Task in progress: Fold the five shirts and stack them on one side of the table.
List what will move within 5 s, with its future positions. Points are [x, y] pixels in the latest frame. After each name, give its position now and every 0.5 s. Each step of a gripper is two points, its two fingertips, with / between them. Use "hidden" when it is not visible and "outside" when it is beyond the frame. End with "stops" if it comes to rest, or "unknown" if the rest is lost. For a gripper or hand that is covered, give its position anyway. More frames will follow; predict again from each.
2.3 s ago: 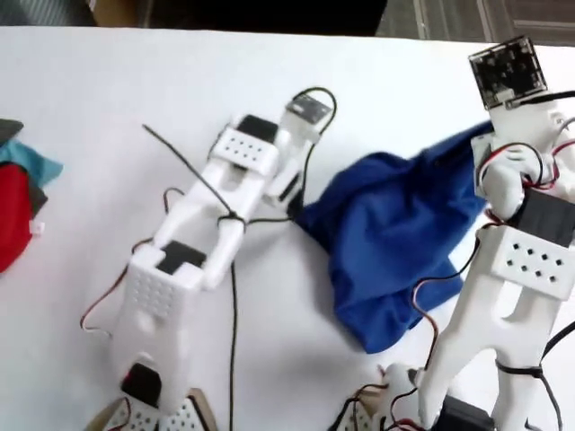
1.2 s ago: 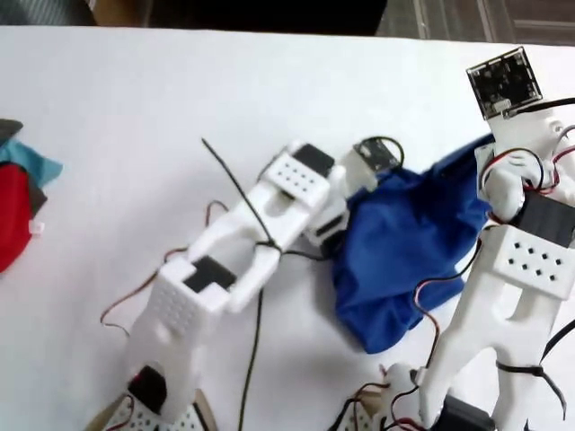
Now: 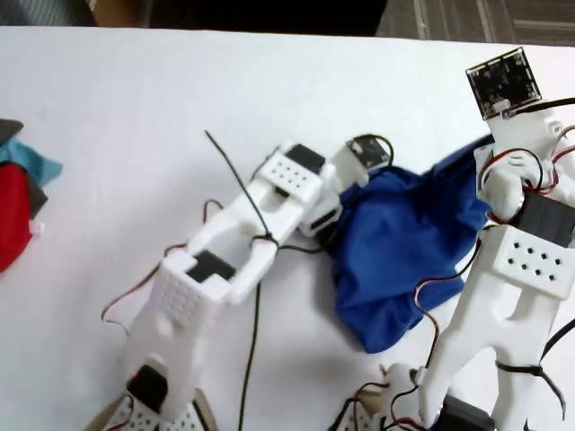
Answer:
blue shirt with white print: [404, 244] [402, 244] [383, 221] [368, 194] [346, 175] [324, 194] [318, 208] [325, 193] [314, 197] [297, 207] [287, 217]
left gripper: [323, 250]/[342, 233] [325, 245]/[331, 240] [283, 197]/[289, 191] [206, 167]/[213, 161] [145, 150]/[152, 144] [132, 165]/[140, 159] [120, 197]/[127, 193] [105, 202]/[112, 198] [120, 181]/[128, 177] [143, 157]/[150, 151] [158, 142]/[164, 136]
right gripper: [489, 154]/[498, 151] [489, 155]/[498, 152] [467, 119]/[477, 115] [514, 64]/[528, 59] [546, 29]/[564, 24] [514, 85]/[532, 76] [534, 83]/[555, 69] [552, 54]/[571, 42] [508, 58]/[523, 48] [450, 71]/[461, 64] [411, 86]/[420, 81]

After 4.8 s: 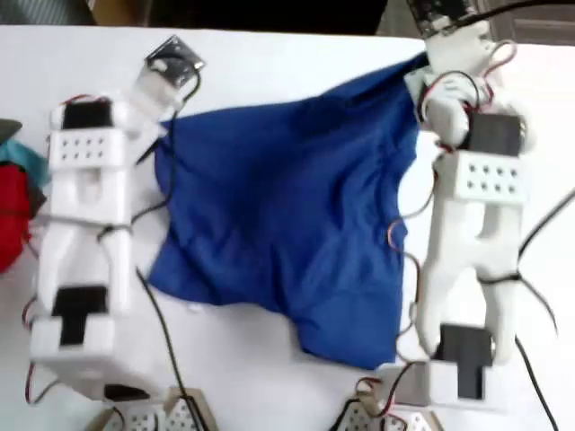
blue shirt with white print: [287, 214] [287, 221] [287, 233] [286, 248] [287, 257] [286, 259] [285, 260] [285, 260] [284, 258] stops
left gripper: [157, 142]/[164, 136] [160, 142]/[165, 136] [157, 164]/[164, 159] [157, 222]/[163, 217] [159, 271]/[166, 266] [155, 263]/[162, 257] [148, 242]/[155, 235] [163, 255]/[173, 246] [169, 258]/[182, 247] [169, 235]/[182, 224] [164, 226]/[180, 215]
right gripper: [415, 79]/[424, 74] [405, 96]/[413, 91] [393, 127]/[401, 121] [378, 203]/[386, 198] [367, 281]/[376, 276] [366, 300]/[375, 295] [367, 304]/[376, 299] [369, 282]/[378, 275] [368, 287]/[377, 281] stops

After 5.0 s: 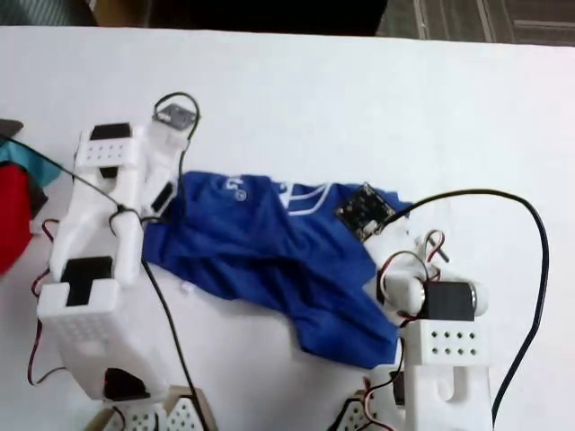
blue shirt with white print: [281, 255] [276, 253] [274, 251] [273, 250] [272, 248] stops
left gripper: [164, 226]/[180, 215] [145, 194]/[153, 188] [139, 180]/[146, 174] [139, 172]/[146, 166] [138, 165]/[146, 160] stops
right gripper: [368, 287]/[377, 281] [365, 291]/[377, 282] [356, 281]/[370, 271] [344, 267]/[362, 257] [335, 257]/[355, 247] [333, 261]/[353, 250] [332, 266]/[352, 253] [330, 268]/[351, 255] [329, 267]/[349, 254] [330, 268]/[345, 258] [334, 244]/[343, 238]

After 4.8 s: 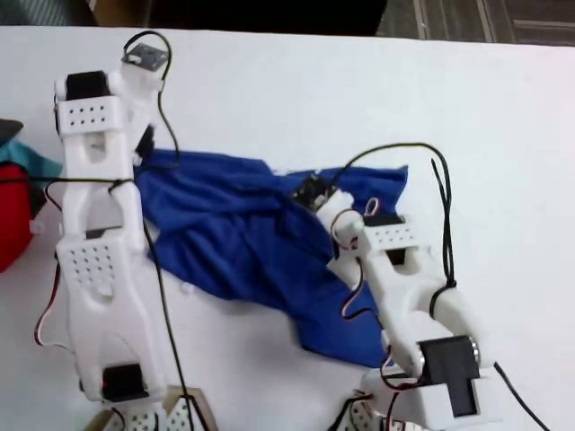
blue shirt with white print: [273, 245] [273, 243] [270, 216] [269, 182] [271, 152] [274, 144] [278, 134] [270, 176] [258, 233] [253, 234] [250, 221]
left gripper: [138, 165]/[146, 160] [138, 158]/[145, 152] [113, 129]/[120, 122] [86, 103]/[93, 95] [68, 88]/[75, 81] [65, 90]/[72, 83] [68, 96]/[75, 89] [49, 133]/[58, 129] [25, 178]/[35, 177] [47, 167]/[57, 165] [81, 143]/[89, 138]
right gripper: [330, 264]/[339, 258] [341, 215]/[350, 209] [383, 135]/[392, 129] [433, 68]/[445, 61] [476, 22]/[491, 17] [498, 9]/[514, 4] [494, 5]/[510, 1] [515, 55]/[533, 51] [544, 118]/[563, 113] [490, 114]/[506, 108] [415, 92]/[427, 86]

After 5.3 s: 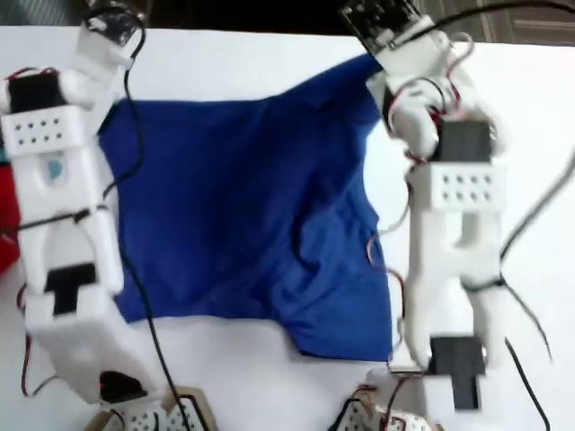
blue shirt with white print: [248, 214] [253, 232] [258, 251] [258, 259] [257, 263] stops
left gripper: [102, 128]/[109, 121] [106, 163]/[113, 156] [111, 198]/[118, 191] [113, 242]/[120, 236] [112, 272]/[120, 266] [113, 284]/[120, 278] [111, 299]/[118, 293] [118, 318]/[125, 312] [120, 323]/[140, 309] [118, 290]/[138, 277] [115, 257]/[136, 245]
right gripper: [370, 79]/[380, 73] [362, 130]/[371, 124] [353, 181]/[362, 175] [356, 239]/[365, 232] [361, 271]/[370, 264] [363, 299]/[372, 292] [364, 307]/[373, 300] [359, 317]/[368, 310] [352, 320]/[367, 311] [353, 293]/[369, 284] [354, 267]/[371, 257]

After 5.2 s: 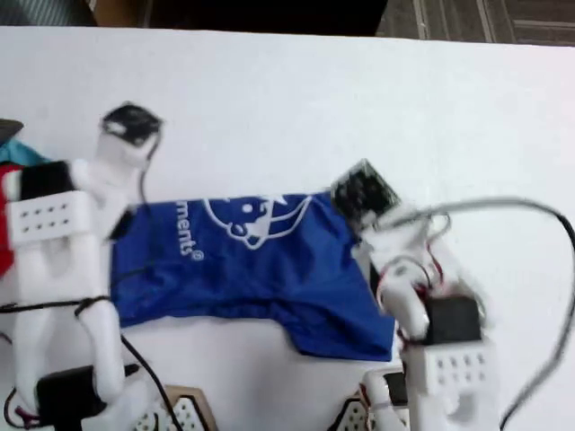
blue shirt with white print: [257, 265] [257, 265] [255, 247] [254, 222] [254, 217] [254, 219] [253, 222] stops
left gripper: [114, 244]/[135, 232] [145, 252]/[167, 236] [151, 216]/[169, 203] [156, 192]/[172, 181] [153, 206]/[171, 194] [148, 228]/[168, 214] [145, 244]/[165, 228] [140, 250]/[162, 234] stops
right gripper: [354, 257]/[372, 246] [331, 237]/[351, 226] [333, 200]/[352, 191] [336, 168]/[356, 162] [336, 186]/[355, 178] [334, 215]/[354, 206] [333, 237]/[353, 227] [324, 243]/[344, 231] [288, 278]/[305, 262] [273, 287]/[289, 272] [273, 286]/[286, 273]

